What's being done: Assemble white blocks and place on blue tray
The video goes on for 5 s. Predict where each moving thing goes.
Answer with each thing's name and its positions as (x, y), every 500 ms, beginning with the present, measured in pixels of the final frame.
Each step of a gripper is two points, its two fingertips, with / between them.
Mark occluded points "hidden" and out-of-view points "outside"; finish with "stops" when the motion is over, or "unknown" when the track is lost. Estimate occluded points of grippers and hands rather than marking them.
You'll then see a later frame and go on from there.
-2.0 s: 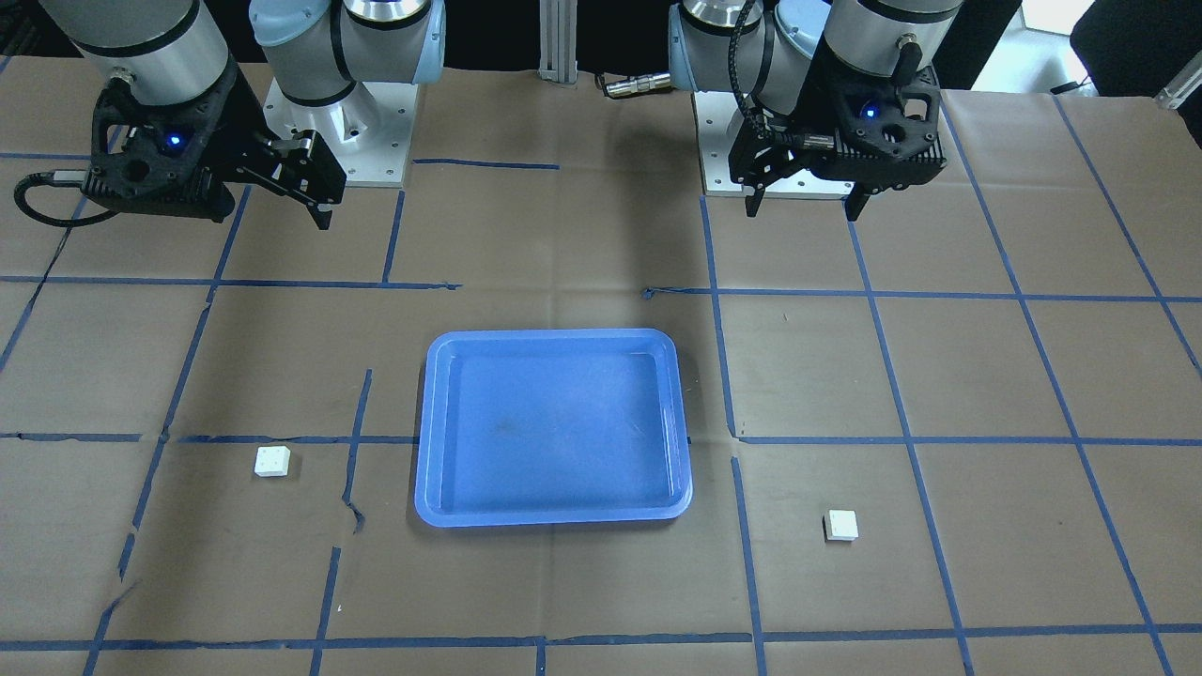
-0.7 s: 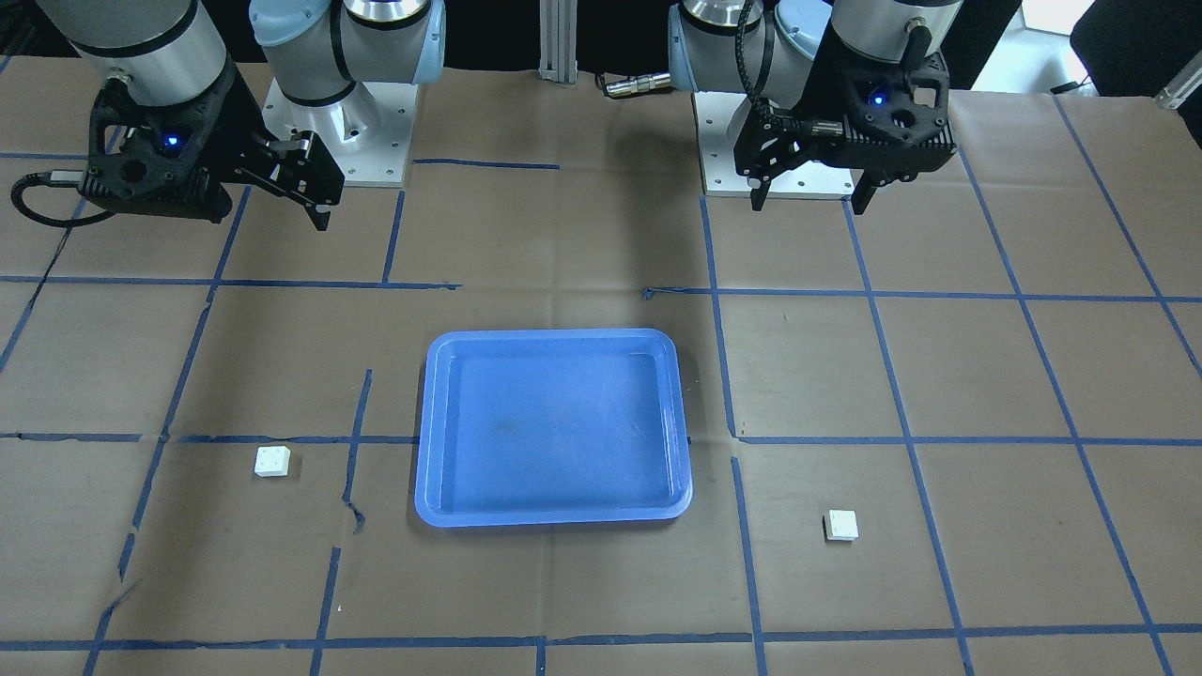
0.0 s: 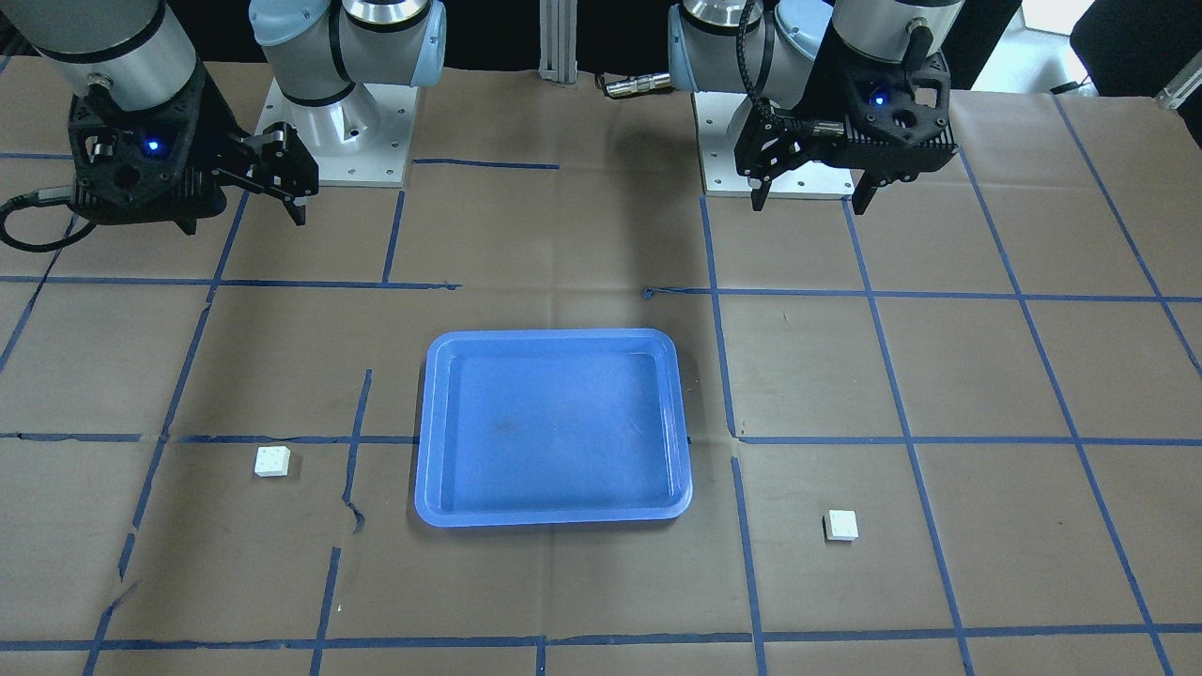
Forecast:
robot's left gripper: (851, 210)/(759, 206) (858, 222)/(766, 218) (903, 283)/(813, 272) (927, 413)/(843, 398) (900, 507)/(826, 493) (881, 535)/(813, 522) (857, 533)/(825, 527) (855, 528)/(828, 519) (826, 513)/(805, 492) (726, 495)/(717, 470) (622, 463)/(621, 437)
robot's right gripper: (298, 220)/(199, 229) (234, 217)/(143, 265) (168, 265)/(113, 345) (183, 338)/(159, 421) (234, 378)/(212, 449) (268, 407)/(250, 470) (274, 415)/(260, 478) (271, 428)/(257, 491) (272, 428)/(259, 491) (277, 435)/(267, 487) (276, 452)/(271, 477)

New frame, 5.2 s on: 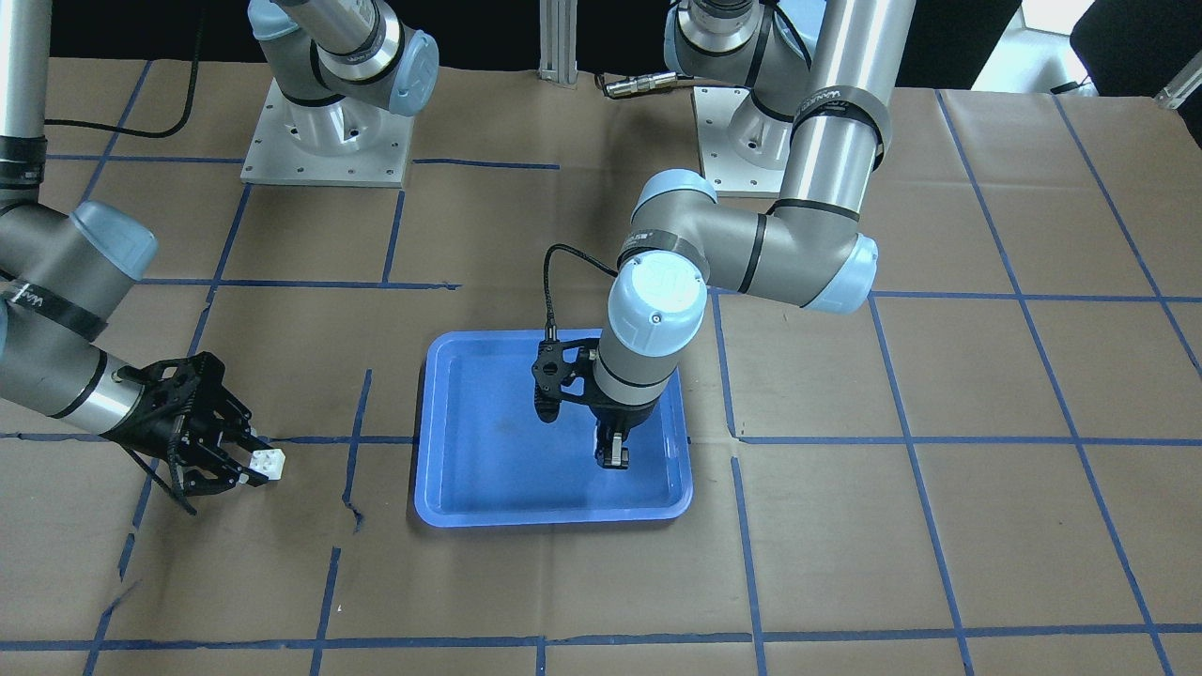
white block: (267, 464) (251, 454) (256, 444) (272, 434) (339, 425) (435, 416) (509, 411) (528, 415) (532, 420) stops
robot's left gripper: (601, 453)/(602, 428) (568, 440)/(571, 416) (558, 442)/(561, 415) (559, 446)/(564, 383) (628, 387)/(620, 319) (716, 301)/(678, 240) (815, 261)/(733, 226) (828, 251)/(736, 232) (817, 251)/(726, 230) (814, 246)/(724, 224) (811, 243)/(722, 220)
robot's right gripper: (271, 456)/(266, 481) (254, 454)/(248, 480) (255, 431)/(248, 458) (279, 424)/(273, 452) (345, 414)/(342, 442) (437, 405)/(434, 433) (517, 399)/(514, 426) (531, 404)/(529, 429) (533, 412)/(531, 436) stops

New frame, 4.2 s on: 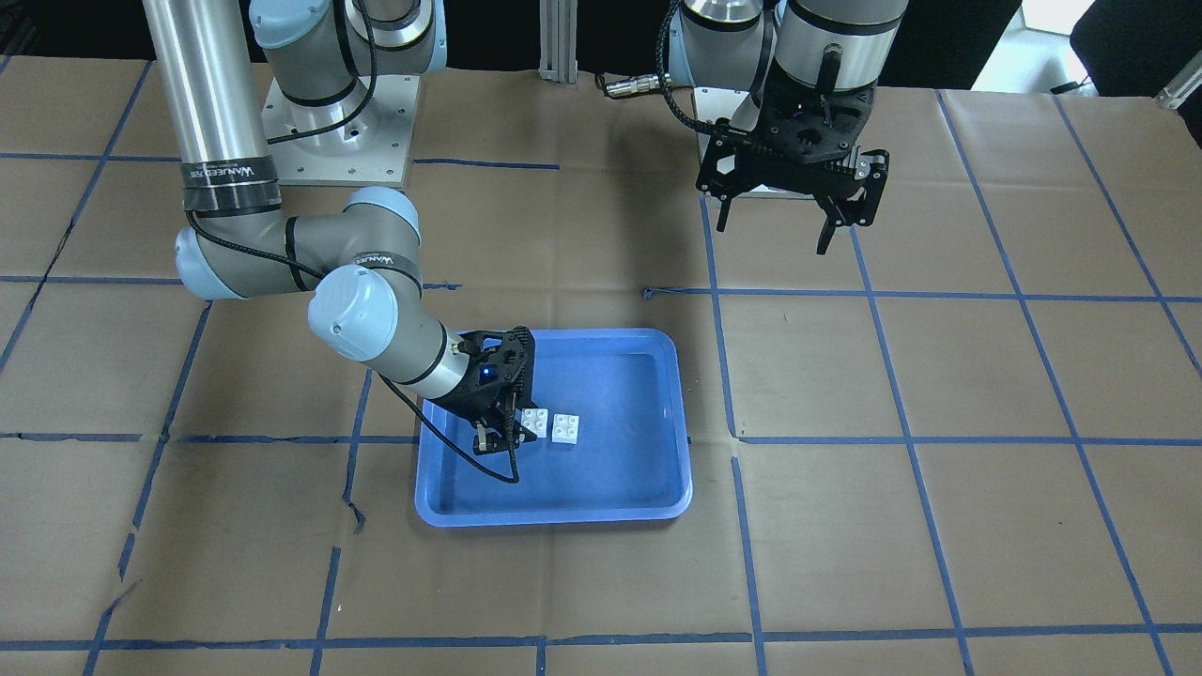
robot's left gripper: (816, 249)/(725, 228) (811, 245)/(722, 222) (810, 242)/(721, 219) (808, 241)/(719, 219) (812, 237)/(721, 223) (815, 224)/(724, 220) stops

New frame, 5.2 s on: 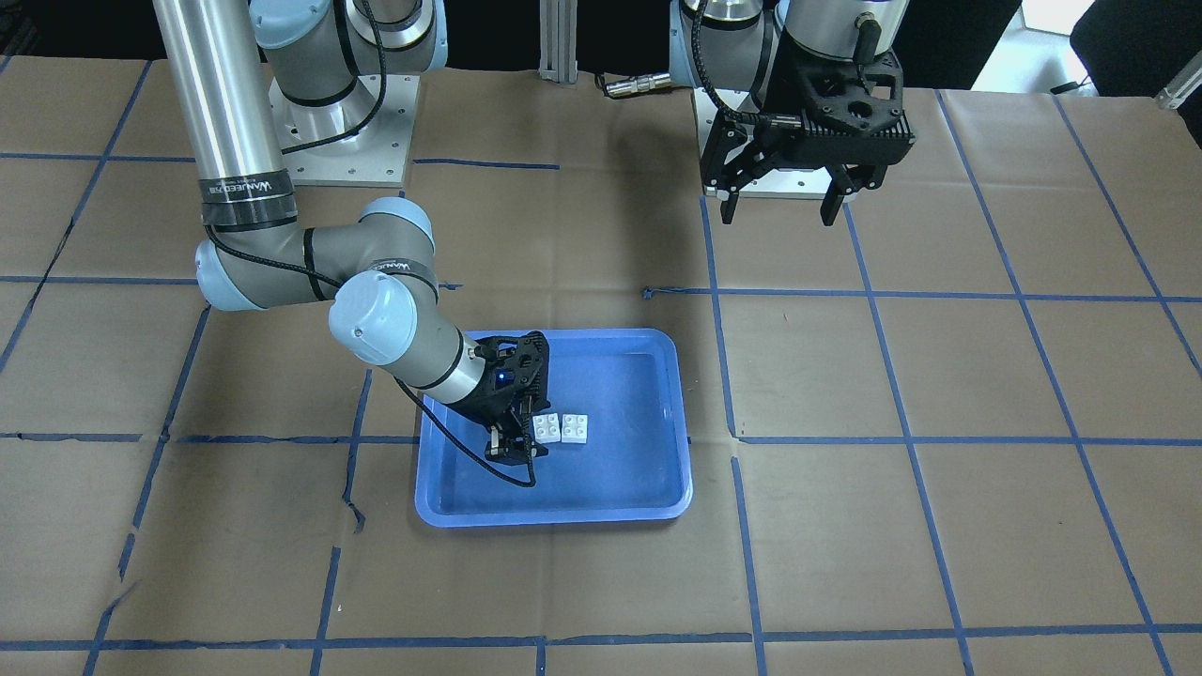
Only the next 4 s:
robot's right gripper: (547, 411)/(544, 449) (533, 399)/(517, 463) (485, 369)/(445, 432) (414, 333)/(341, 375) (365, 273)/(276, 285) (346, 227)/(253, 222) (340, 205)/(244, 199) stops

